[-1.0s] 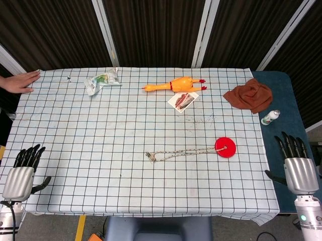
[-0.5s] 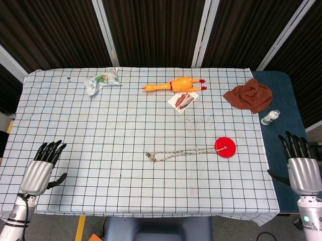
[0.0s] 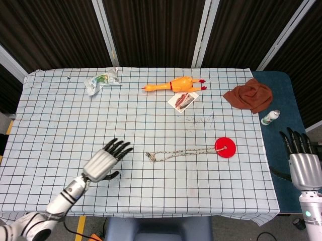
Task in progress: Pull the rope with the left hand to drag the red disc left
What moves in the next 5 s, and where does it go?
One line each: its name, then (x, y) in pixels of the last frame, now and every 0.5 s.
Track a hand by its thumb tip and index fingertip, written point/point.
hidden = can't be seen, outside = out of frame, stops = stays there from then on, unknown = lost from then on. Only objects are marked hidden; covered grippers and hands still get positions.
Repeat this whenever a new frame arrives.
red disc: (225, 147) (225, 147) (225, 147) (225, 147) (225, 147) (225, 147) (225, 147) (223, 147) (196, 149) (112, 145) (84, 145)
beige braided rope: (181, 153) (181, 153) (181, 153) (181, 153) (181, 153) (181, 153) (182, 152) (179, 152) (152, 146) (65, 140) (37, 140)
left robot hand: (118, 172)/(132, 149) (144, 171)/(164, 153) (149, 167)/(164, 154) (153, 164)/(164, 154) (156, 161)/(163, 154) (156, 158)/(161, 153) (156, 157)/(159, 154) (151, 155)/(154, 152) (120, 145)/(124, 141) (31, 138)/(33, 133) outside
right robot hand: (270, 168)/(280, 132) (280, 168)/(294, 133) (283, 169)/(297, 134) (285, 170)/(300, 135) (286, 171)/(300, 136) (286, 171)/(300, 136) (286, 170)/(300, 135) (287, 170)/(301, 135) (285, 170)/(299, 135) (279, 170)/(292, 135) (279, 170)/(291, 135)

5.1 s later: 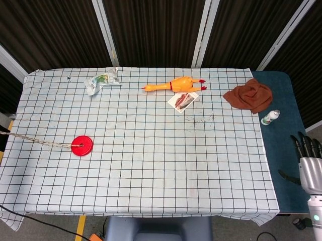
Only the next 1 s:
beige braided rope: (35, 141) (57, 145) (68, 145)
left robot hand: outside (62, 142)/(63, 137) (58, 149)/(58, 126)

